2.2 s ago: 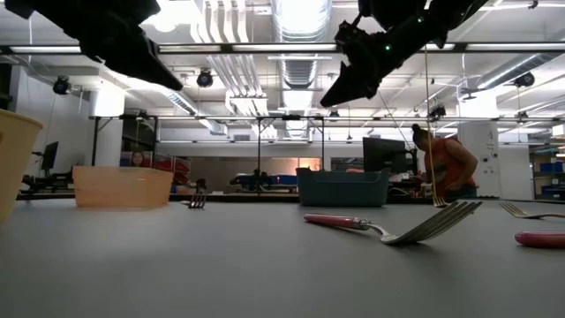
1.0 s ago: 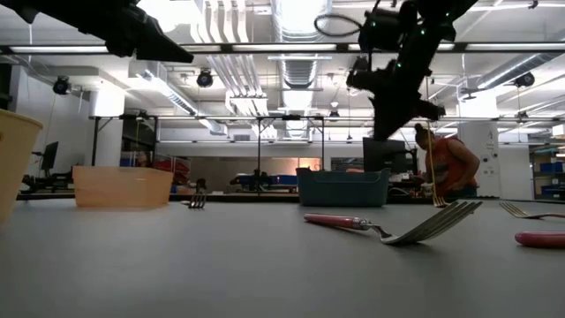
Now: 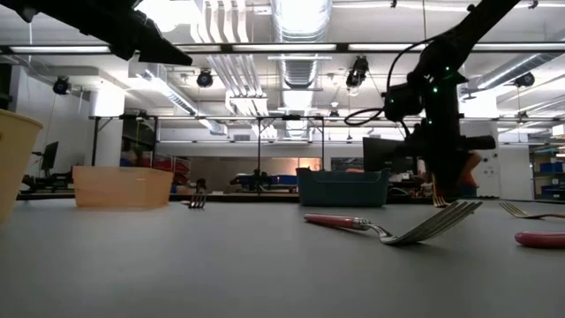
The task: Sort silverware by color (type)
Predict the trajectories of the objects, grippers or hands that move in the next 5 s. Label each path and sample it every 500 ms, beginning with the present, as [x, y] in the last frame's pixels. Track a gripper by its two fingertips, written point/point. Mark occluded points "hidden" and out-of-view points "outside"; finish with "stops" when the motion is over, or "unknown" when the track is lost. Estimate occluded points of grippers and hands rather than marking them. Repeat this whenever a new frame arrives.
fork with tan handle: [454, 205] [454, 205] [454, 205] [454, 205] [458, 205] [463, 204] [446, 175] [400, 123] [342, 87] [310, 84] [291, 79]
robot's left gripper: [191, 62]/[191, 63] [191, 62]/[191, 63] [191, 62]/[191, 63] [191, 62]/[191, 63] [191, 62]/[191, 63] [191, 63]/[191, 63] [190, 64]/[191, 64] [196, 71]/[196, 71] [206, 72]/[207, 72] [218, 59]/[219, 58] [235, 26]/[238, 24]
robot's right gripper: [444, 190]/[449, 189] [445, 197]/[450, 196] [446, 197]/[452, 196] [443, 199]/[453, 198] [446, 207]/[455, 207] [454, 210]/[455, 210] [447, 178]/[448, 178] [388, 104]/[389, 104] [336, 76]/[336, 76] [307, 81]/[307, 81] [289, 70]/[289, 70]

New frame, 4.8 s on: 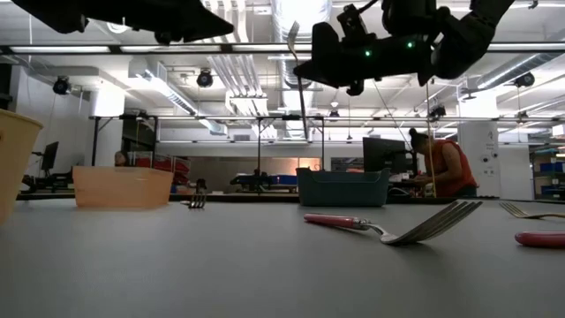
fork with tan handle: [299, 80] [278, 77] [258, 73] [238, 70] [220, 68] [203, 66] [191, 65] [200, 70] [207, 73] [209, 70] [210, 66]
robot's left gripper: [230, 31]/[232, 30] [243, 28]/[247, 24] [246, 35]/[252, 31] [245, 38]/[245, 38] [244, 39]/[244, 39] [228, 38]/[228, 38] [213, 16]/[213, 16] [229, 24]/[229, 24] [227, 39]/[227, 39] [230, 26]/[230, 26] [228, 24]/[228, 22]
robot's right gripper: [295, 73]/[295, 73] [271, 64]/[272, 64] [246, 61]/[246, 61] [237, 67]/[237, 67] [233, 74]/[239, 74] [234, 78]/[241, 80] [240, 84]/[240, 90] [217, 91]/[219, 97] [218, 85]/[220, 91] [209, 103]/[211, 106] [210, 96]/[210, 97]

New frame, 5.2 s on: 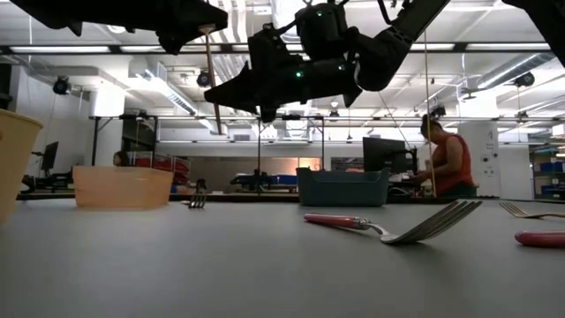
fork with tan handle: [211, 64] [222, 66] [230, 68] [234, 69] [233, 70] [230, 71] [200, 71] [153, 81] [130, 103] [115, 114] [105, 129]
robot's left gripper: [226, 24]/[226, 19] [221, 41]/[225, 34] [229, 49]/[236, 42] [235, 55]/[239, 51] [237, 54]/[237, 54] [232, 56]/[232, 56] [203, 54]/[203, 54] [164, 73]/[164, 73] [152, 103]/[152, 103] [139, 114]/[139, 114] [131, 133]/[131, 133]
robot's right gripper: [210, 96]/[210, 97] [219, 98]/[219, 98] [232, 102]/[233, 102] [236, 103]/[236, 103] [234, 104]/[239, 104] [229, 102]/[244, 103] [252, 99]/[264, 97] [287, 102]/[295, 97] [304, 122]/[311, 116] [308, 126]/[315, 120] [309, 128]/[316, 122]

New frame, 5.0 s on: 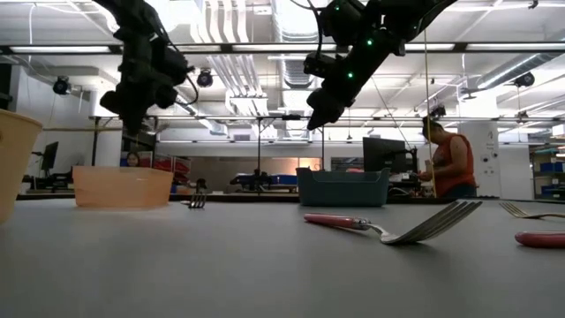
fork with tan handle: [105, 129] [99, 145] [99, 152] [100, 160] [106, 165] [108, 174] [109, 178] stops
robot's left gripper: [131, 133]/[131, 133] [124, 151]/[124, 151] [126, 160]/[126, 160] [129, 167]/[129, 167] [131, 168]/[132, 168] [131, 171]/[133, 170] [190, 127]/[192, 126] [214, 80]/[215, 77] [218, 66]/[219, 63] [217, 61]/[217, 60] [178, 110]/[180, 109]
robot's right gripper: [309, 128]/[316, 122] [310, 129]/[316, 122] [310, 130]/[317, 123] [311, 130]/[317, 123] [311, 130]/[317, 123] [311, 130]/[317, 124] [306, 134]/[314, 131] [298, 130]/[309, 131] [260, 116]/[271, 122] [264, 132]/[275, 137] [293, 138]/[302, 141]

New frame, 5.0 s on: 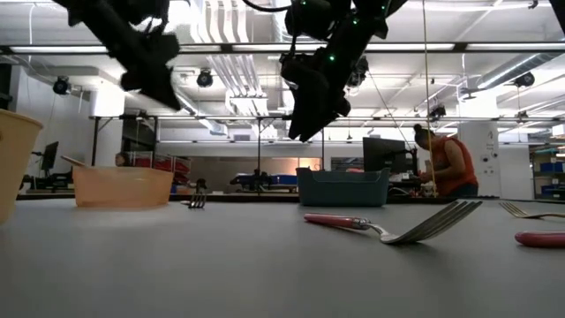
fork with tan handle: [109, 178] [109, 178] [109, 178] [109, 178] [109, 178] [109, 178] [109, 178] [109, 178] [116, 170] [123, 166] [128, 167]
robot's left gripper: [178, 110]/[180, 109] [127, 149]/[128, 150] [124, 162]/[127, 164] [126, 170]/[130, 172] [126, 177]/[129, 180] [121, 181]/[125, 184] [120, 181]/[124, 184] [123, 183]/[123, 183] [128, 174]/[128, 174] [133, 170]/[134, 170] [141, 165]/[141, 165]
robot's right gripper: [293, 138]/[302, 141] [300, 147]/[306, 147] [305, 161]/[311, 158] [300, 158]/[306, 155] [300, 158]/[305, 155] [295, 155]/[299, 150] [299, 156]/[304, 152] stops

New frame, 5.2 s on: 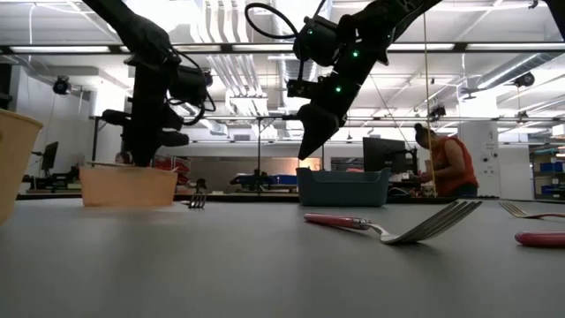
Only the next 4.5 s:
fork with tan handle: [131, 167] [129, 172] [126, 175] [119, 179] stops
robot's left gripper: [140, 168]/[140, 169] [139, 172]/[140, 172] [139, 172]/[140, 173] [138, 170]/[143, 172] [166, 140]/[171, 141] [173, 118]/[178, 119] [173, 118]/[178, 119] [178, 117]/[183, 118] [183, 115]/[188, 115] [192, 109]/[196, 110]
robot's right gripper: [302, 158]/[307, 154] [302, 158]/[307, 154] [302, 159]/[307, 155] [302, 159]/[307, 155] [299, 157]/[304, 153] [293, 152]/[297, 147] [290, 150]/[295, 146] [289, 149]/[294, 145] [288, 148]/[294, 144] [345, 171]/[350, 168]

